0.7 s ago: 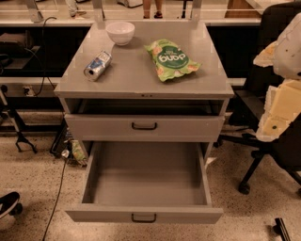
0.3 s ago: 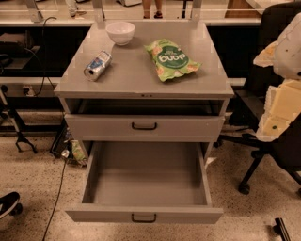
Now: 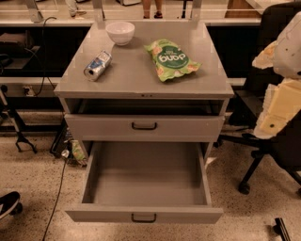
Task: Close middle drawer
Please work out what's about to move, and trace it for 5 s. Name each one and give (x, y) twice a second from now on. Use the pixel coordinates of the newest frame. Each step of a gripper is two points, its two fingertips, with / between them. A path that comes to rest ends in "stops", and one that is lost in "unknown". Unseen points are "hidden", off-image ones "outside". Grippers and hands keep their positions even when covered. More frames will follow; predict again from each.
robot gripper: (253, 64)/(257, 135) (248, 103)/(249, 129) (245, 121)/(246, 131) (244, 129)/(245, 137) (241, 146)/(242, 153) (230, 175)/(231, 181) (224, 187)/(224, 193) (220, 192)/(220, 198) (212, 204)/(213, 209) (204, 215)/(205, 220) (198, 220)/(199, 225)

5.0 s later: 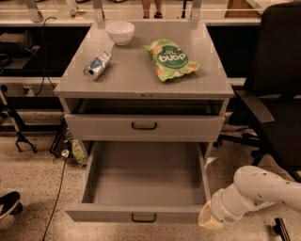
grey drawer with black handle: (145, 181) (145, 181) (145, 181) (146, 178) (145, 168) (145, 167) (146, 161) (146, 155) (145, 153) (146, 150) (146, 148)
robot gripper: (198, 220)/(199, 225) (196, 220)/(197, 226) (194, 221)/(194, 226) (190, 220)/(191, 225) (182, 207)/(182, 211) (180, 203)/(181, 207) (178, 199)/(178, 204) (175, 194)/(176, 199) (174, 186)/(175, 190) (174, 181)/(175, 185) (174, 182)/(175, 186)

